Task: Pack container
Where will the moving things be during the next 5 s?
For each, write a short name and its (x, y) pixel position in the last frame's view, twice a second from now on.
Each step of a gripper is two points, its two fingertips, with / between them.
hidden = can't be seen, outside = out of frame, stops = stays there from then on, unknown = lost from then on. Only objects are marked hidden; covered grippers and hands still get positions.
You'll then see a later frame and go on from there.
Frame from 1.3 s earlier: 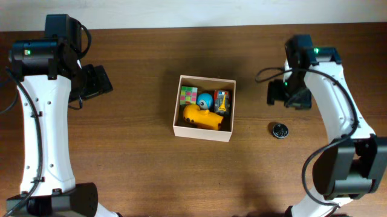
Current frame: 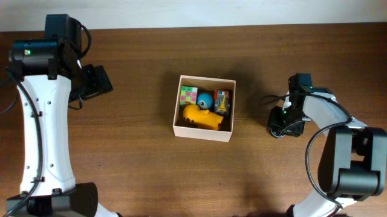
small black round cap: (278, 131) (278, 130) (281, 129) hidden hidden hidden (197, 96) stops
robot's right gripper: (268, 127)/(283, 133) (271, 130)/(284, 135) (274, 128)/(285, 132) (242, 90)/(255, 90) (196, 101)/(212, 96) (197, 104)/(219, 96) (210, 107)/(242, 92) (261, 117)/(302, 98) (311, 129)/(357, 131) (280, 151)/(313, 152) (272, 158)/(302, 158)

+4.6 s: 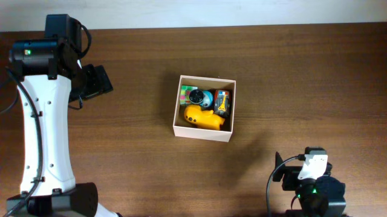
robot's left gripper: (68, 104)/(103, 90) (68, 104)/(103, 90) (68, 104)/(103, 90) (68, 104)/(103, 90) (46, 93)/(88, 81) (68, 140)/(106, 135) (89, 155)/(123, 153) (94, 158)/(126, 156) stops
robot's right gripper: (277, 153)/(310, 153) (271, 159)/(301, 160) stops

